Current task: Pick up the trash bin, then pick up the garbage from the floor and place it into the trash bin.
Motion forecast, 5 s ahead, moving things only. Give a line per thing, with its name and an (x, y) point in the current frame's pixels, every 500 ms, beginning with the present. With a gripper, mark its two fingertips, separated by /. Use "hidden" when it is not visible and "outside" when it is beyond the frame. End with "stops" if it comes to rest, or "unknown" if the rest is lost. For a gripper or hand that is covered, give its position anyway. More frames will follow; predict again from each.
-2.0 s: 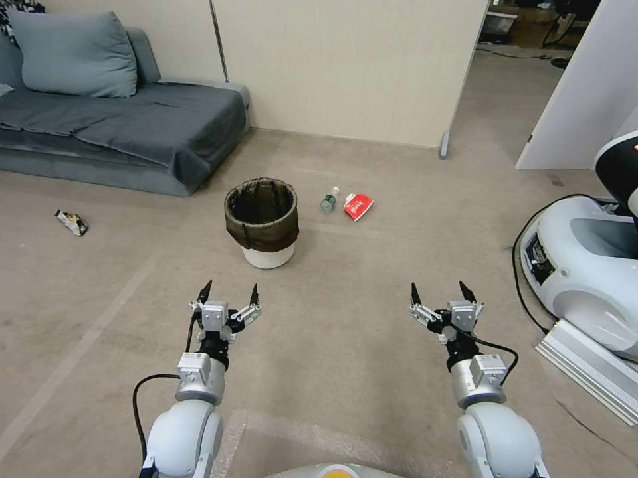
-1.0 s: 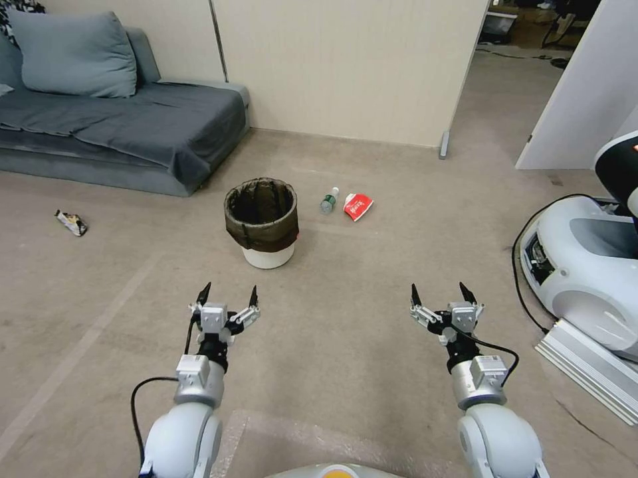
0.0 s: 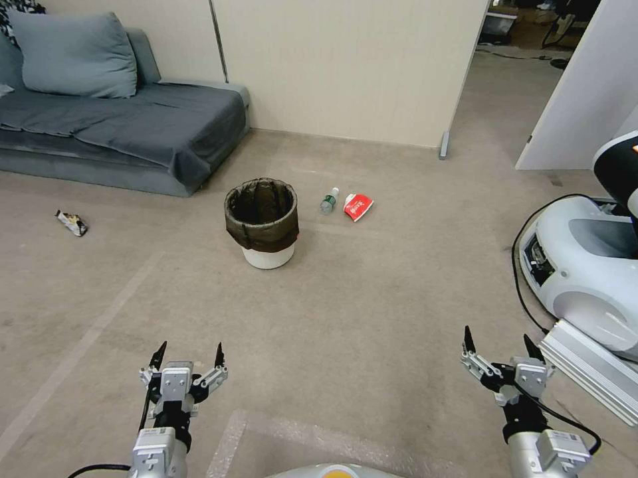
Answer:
white trash bin with black liner: (261, 223) (261, 223) (259, 238) (257, 254) (251, 274) (245, 300) (238, 327) (235, 342) stops
red and white packet: (359, 207) (359, 207) (361, 218) (363, 230) (365, 245) (367, 263) (370, 282) (371, 293) stops
plastic bottle with green label: (330, 200) (330, 200) (330, 212) (332, 223) (332, 237) (332, 254) (333, 272) (333, 281) stops

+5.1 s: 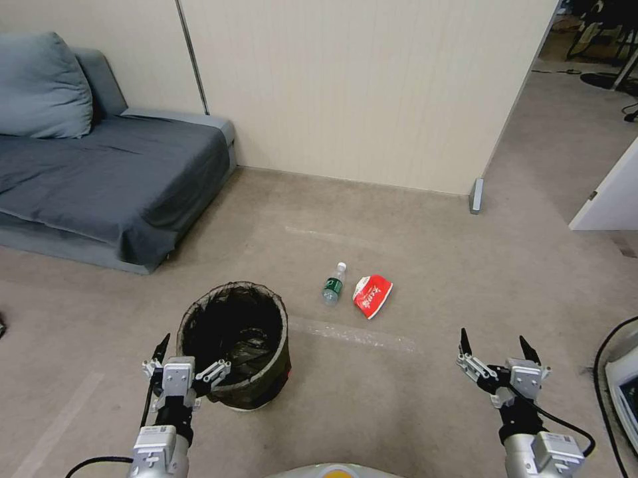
robot's left gripper: (168, 337)/(223, 337) (168, 337)/(223, 337) (148, 307)/(204, 301) (146, 316)/(201, 311) (152, 323)/(203, 317) (156, 341)/(203, 335) (165, 349)/(209, 342) (166, 352)/(208, 345) (175, 350)/(199, 346) (182, 348)/(191, 347) (190, 328)/(192, 328)

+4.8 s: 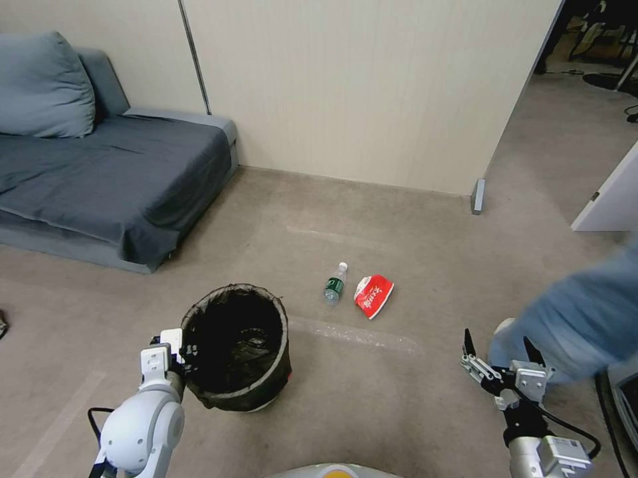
white trash bin with black liner: (235, 348) (241, 318) (242, 299) (245, 328) (244, 346) (242, 344) (242, 344) (241, 344) (241, 340) (239, 332) (238, 327)
red and white packet: (374, 296) (372, 296) (372, 296) (372, 296) (372, 297) (373, 303) (375, 322) (377, 340) (379, 351) stops
plastic bottle with green label: (336, 285) (334, 284) (334, 284) (334, 284) (334, 285) (334, 291) (333, 308) (333, 325) (334, 336) stops
robot's left gripper: (185, 345)/(190, 344) (190, 304)/(191, 304) (187, 282)/(187, 282) (189, 304)/(189, 304) (187, 322)/(188, 322) (186, 321)/(187, 321) (186, 322)/(186, 322) (185, 322)/(186, 322) (185, 317)/(185, 317) (184, 309)/(185, 309) (181, 304)/(182, 304)
robot's right gripper: (525, 339)/(468, 331) (530, 334)/(472, 326) (535, 331)/(476, 323) (545, 328)/(484, 318) (547, 321)/(486, 313) (545, 322)/(484, 314) (543, 324)/(482, 317) (540, 326)/(480, 318) (528, 326)/(471, 318) (485, 307)/(439, 301) (427, 313)/(392, 302)

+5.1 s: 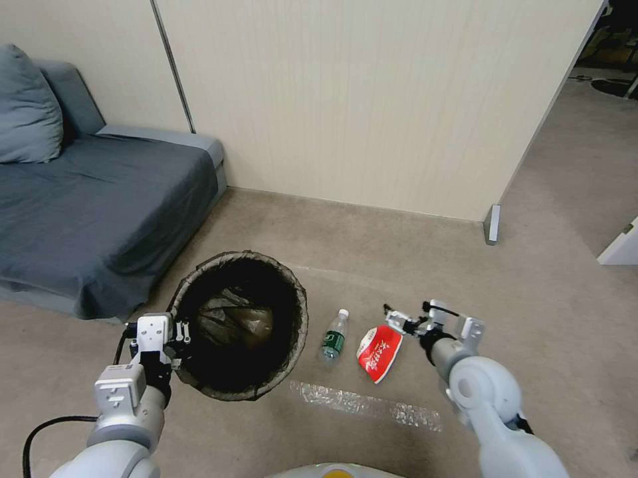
white trash bin with black liner: (238, 326) (236, 327) (235, 329) (237, 331) (237, 332) (238, 334) (240, 334) (241, 335) (241, 336) stops
red and white packet: (379, 353) (379, 353) (379, 353) (379, 353) (379, 353) (377, 353) (375, 353) (378, 333) (384, 299) (375, 268) (300, 271)
robot's left gripper: (180, 304)/(181, 304) (179, 305)/(179, 305) (179, 308)/(179, 308) (180, 309)/(181, 309) (181, 310)/(181, 310) (183, 312)/(183, 312) (184, 313)/(185, 313) (185, 314)/(185, 314) stops
robot's right gripper: (416, 319)/(382, 307) (398, 337)/(366, 323) (391, 337)/(361, 322) (390, 343)/(361, 328) (389, 344)/(360, 330) (389, 349)/(359, 335) (386, 349)/(363, 339) (377, 345)/(371, 342) (386, 326)/(386, 326) (394, 265)/(394, 265) (303, 245)/(303, 245)

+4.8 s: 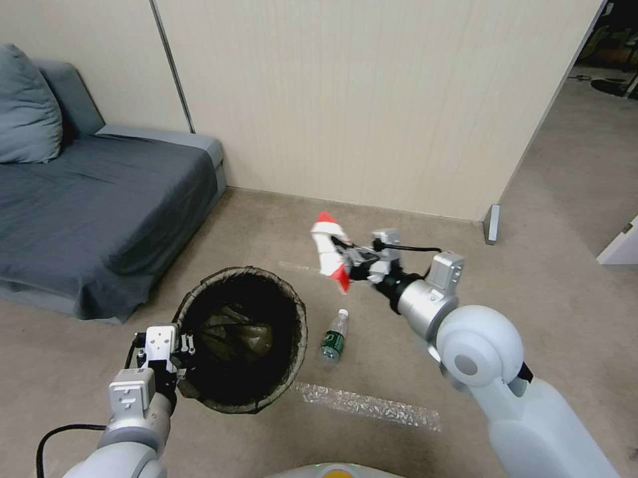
red and white packet: (332, 252) (253, 299) (232, 332) (230, 346) stops
robot's right gripper: (348, 239)/(348, 239) (245, 281)/(245, 281) (230, 321)/(225, 324) (246, 316)/(217, 331) (257, 276)/(207, 299) (319, 198)/(273, 209) (370, 228)/(330, 229) (365, 280)/(330, 280) (362, 313)/(328, 311) (361, 326)/(328, 325) (352, 332)/(320, 333)

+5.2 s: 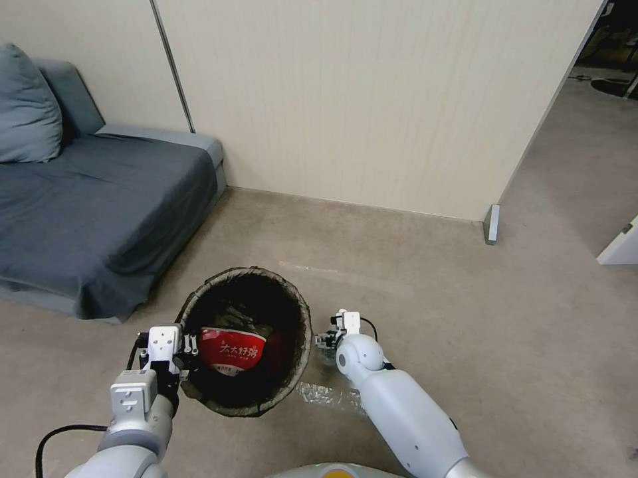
plastic bottle with green label: (334, 338) (334, 338) (334, 337) (343, 303) (336, 250) (295, 258) (264, 298) (248, 338) (249, 356) (258, 360) (260, 354)
robot's right gripper: (352, 335)/(320, 336) (351, 338)/(321, 339) (340, 340)/(327, 340) (344, 308)/(337, 308) (339, 244)/(331, 245) (301, 247)/(293, 251) (258, 309)/(249, 316) (253, 322)/(233, 336) (263, 296)/(218, 328) (289, 283)/(244, 318) (375, 250)/(330, 280)

